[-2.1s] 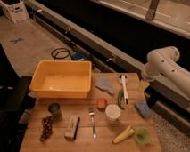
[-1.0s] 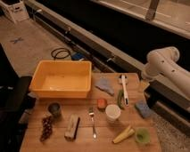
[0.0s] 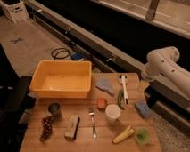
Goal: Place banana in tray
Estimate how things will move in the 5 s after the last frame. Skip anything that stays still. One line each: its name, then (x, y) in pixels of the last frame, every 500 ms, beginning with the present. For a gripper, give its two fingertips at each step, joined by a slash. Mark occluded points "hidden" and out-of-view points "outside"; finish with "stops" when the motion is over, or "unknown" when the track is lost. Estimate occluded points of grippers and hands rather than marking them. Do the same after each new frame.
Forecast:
robot's right gripper: (139, 91)/(142, 73) (137, 88)/(138, 69) (134, 96)/(133, 77) (135, 110)/(132, 89) (135, 109)/(132, 89) (130, 119)/(126, 98) (127, 128)/(123, 106) (126, 131)/(121, 109) (125, 132)/(120, 111) (125, 137)/(121, 116) (125, 143)/(123, 121)

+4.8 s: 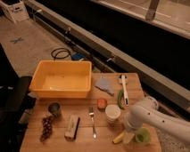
yellow banana: (124, 135) (123, 135) (124, 130) (129, 128) (138, 112) (140, 101) (132, 92) (125, 85) (118, 79) (105, 74) (90, 72)
green cup: (142, 136) (142, 136) (143, 136) (147, 142) stops
robot's right gripper: (125, 141)/(122, 119) (124, 139)/(122, 125) (123, 133)/(123, 130) (127, 126)/(126, 125) (138, 113)/(138, 112) (139, 98)/(139, 97) (128, 90)/(128, 89) (128, 90)/(128, 89) (123, 83)/(123, 82) (104, 74)/(104, 72) (93, 73)/(93, 72)

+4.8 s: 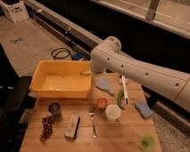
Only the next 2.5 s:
yellow banana: (93, 73) (85, 71) (77, 69) (70, 67) (69, 71) (68, 74)
robot's right gripper: (93, 73)/(93, 72) (93, 73)/(93, 72) (86, 71)/(86, 70) (70, 67)/(70, 66) (68, 74)/(67, 68) (70, 83)/(66, 68)

